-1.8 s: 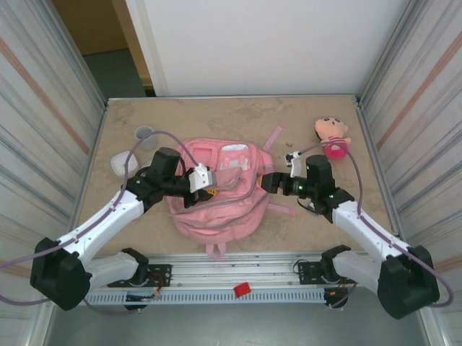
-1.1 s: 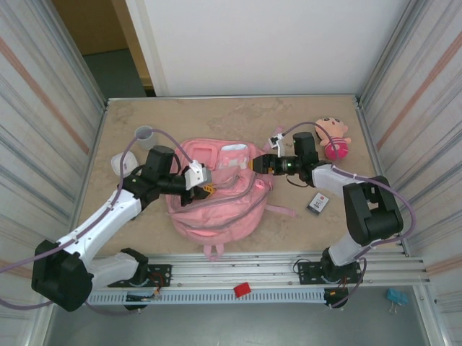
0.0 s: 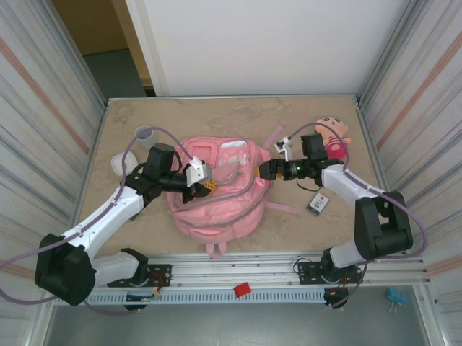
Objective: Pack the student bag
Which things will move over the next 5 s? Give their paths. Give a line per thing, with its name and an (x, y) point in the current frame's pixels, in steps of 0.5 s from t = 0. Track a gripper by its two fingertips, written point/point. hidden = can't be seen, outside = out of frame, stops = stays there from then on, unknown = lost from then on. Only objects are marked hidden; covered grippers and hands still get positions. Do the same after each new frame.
pink backpack: (219, 189) (219, 189) (219, 189) (219, 189) (219, 189) (219, 189) (219, 189) (219, 188) (220, 187) (222, 182) (224, 179)
robot's left gripper: (216, 185)/(216, 186) (216, 185)/(216, 186) (216, 185)/(216, 186) (216, 184)/(216, 186) (216, 185)/(216, 186) (217, 187)/(217, 189) (216, 188)/(217, 189) (217, 187)/(217, 188) (217, 185)/(217, 187) (225, 180)/(226, 182) (230, 177)/(230, 179)
robot's right gripper: (255, 172)/(266, 172) (250, 172)/(255, 172) (252, 174)/(255, 174) (255, 171)/(255, 171) (256, 172)/(256, 172) (255, 175)/(256, 175) (251, 184)/(254, 185) (253, 187)/(255, 188) (255, 184)/(256, 184) (243, 196)/(243, 196) (243, 193)/(252, 195)

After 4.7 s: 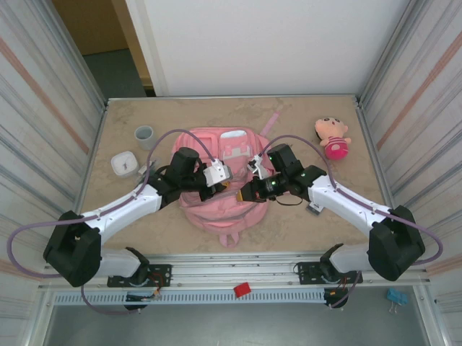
pink backpack: (223, 180) (224, 178) (224, 178) (224, 179) (222, 180) (221, 180) (221, 180) (222, 179) (223, 178) (226, 176) (232, 175)
robot's left gripper: (228, 180)/(229, 181) (229, 179)/(229, 181) (229, 181)/(229, 182) (230, 180)/(232, 189) (221, 179)/(229, 190) (226, 206)/(238, 211) (230, 203)/(237, 205) (230, 201)/(231, 201) (218, 203)/(219, 203) stops
robot's right gripper: (238, 198)/(238, 198) (250, 187)/(259, 192) (242, 177)/(249, 184) (239, 169)/(247, 180) (235, 169)/(244, 180) (230, 171)/(239, 180) (230, 172)/(238, 180) (239, 175)/(243, 179) (245, 163)/(253, 174) (236, 178)/(239, 181) (253, 168)/(259, 176)

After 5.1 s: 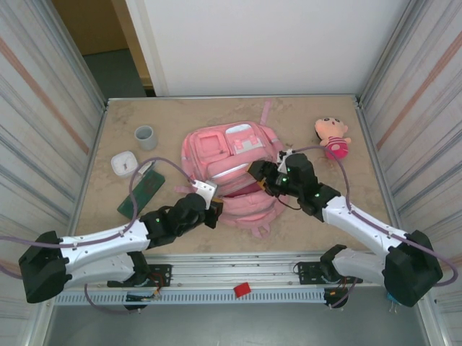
pink backpack: (233, 174) (234, 174) (238, 173) (239, 175) (240, 177) (242, 177) (238, 166) stops
dark green notebook: (142, 193) (142, 193) (142, 193) (142, 193) (142, 193) (142, 193) hidden hidden hidden (146, 194) (158, 198)
robot's left gripper: (222, 201)/(223, 202) (223, 200)/(223, 201) (216, 195)/(217, 195) (215, 194)/(216, 195) (199, 178)/(200, 178) (192, 168)/(201, 168) (178, 174)/(194, 172) (168, 179)/(185, 172) (141, 187)/(156, 175) (140, 188)/(154, 176) (150, 190)/(169, 178)
robot's right gripper: (247, 169)/(255, 178) (243, 177)/(244, 178) (250, 169)/(256, 177) (238, 176)/(240, 179) (240, 165)/(242, 167) (243, 163)/(245, 164) (234, 164)/(236, 165) (240, 179)/(253, 186) (243, 186)/(257, 190) (231, 185)/(245, 188) (230, 185)/(243, 187)

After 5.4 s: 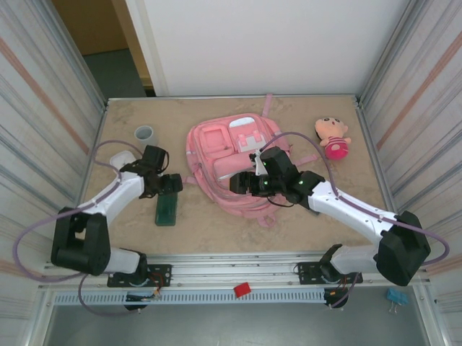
dark green notebook: (167, 200) (174, 193) (182, 186) (189, 184) (197, 185) (204, 186) (244, 166) (287, 143) (287, 148) (298, 153) (295, 160)
robot's left gripper: (152, 190)/(177, 186) (160, 189)/(178, 188) (165, 173)/(181, 168) (190, 178)/(200, 169) (192, 183)/(198, 170) (196, 181)/(200, 167) (193, 165)/(207, 156) (234, 164)/(244, 180) (244, 170)/(249, 190) (244, 168)/(245, 170) (240, 148)/(242, 149)
robot's right gripper: (229, 185)/(243, 187) (230, 184)/(244, 186) (241, 178)/(254, 178) (220, 199)/(233, 194) (212, 207)/(223, 200) (213, 202)/(219, 199) (254, 175)/(260, 175) (297, 159)/(300, 162) (296, 164)/(299, 167) (310, 163)/(312, 166) (303, 184)/(306, 188)

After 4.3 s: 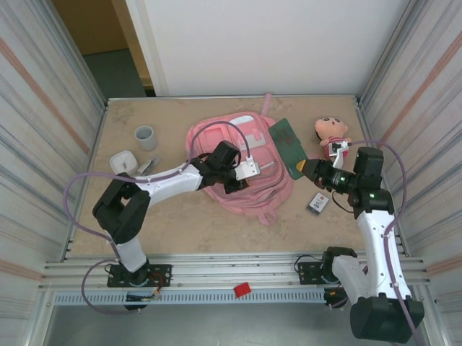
pink backpack: (239, 164) (240, 169) (240, 169) (240, 168) (240, 167) (240, 166) (238, 165) (237, 166) (237, 170) stops
dark green notebook: (289, 149) (312, 159) (269, 163) (227, 167) (216, 156) (214, 153) (215, 153) (215, 153) (212, 156) stops
robot's left gripper: (246, 175)/(248, 181) (240, 154)/(241, 155) (242, 147)/(243, 148) (242, 144)/(243, 145) (240, 138)/(241, 139) (239, 136)/(240, 137) (232, 133)/(233, 134) (230, 137)/(231, 138) (231, 146)/(232, 148) (228, 156)/(229, 157) (228, 157)/(229, 158)
robot's right gripper: (298, 165)/(301, 168) (315, 173)/(317, 178) (277, 198)/(280, 202) (239, 182)/(242, 186) (222, 164)/(224, 169) (216, 158)/(219, 166) (225, 171)/(230, 183) (276, 164)/(287, 176) (326, 190)/(340, 205) (312, 199)/(330, 211) (310, 203)/(324, 210)

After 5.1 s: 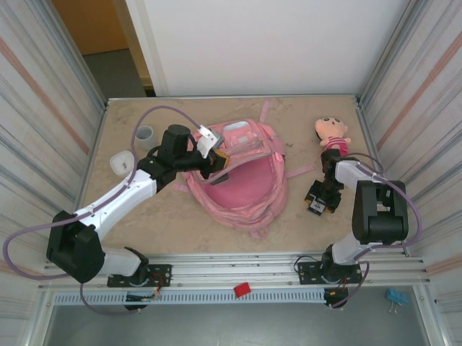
small black and white box: (318, 204) (294, 196) (270, 188) (250, 182) hidden hidden (236, 165) (235, 165) hidden hidden hidden
robot's left gripper: (228, 157)/(229, 158) (227, 155)/(228, 156) (228, 151)/(229, 151) (227, 149)/(228, 150) (227, 149)/(228, 150) (228, 149)/(228, 150) (227, 147)/(228, 147) (226, 147)/(227, 148) (231, 155)/(239, 164) (196, 165)/(210, 167) (188, 174)/(199, 170)
robot's right gripper: (311, 203)/(324, 210) (303, 189)/(316, 195) (263, 186)/(276, 186) (247, 188)/(263, 184) (245, 194)/(262, 187) (246, 194)/(258, 187) (236, 172)/(252, 166) (244, 178)/(260, 176) (259, 181)/(275, 182) (261, 191)/(280, 188) (247, 197)/(266, 188)

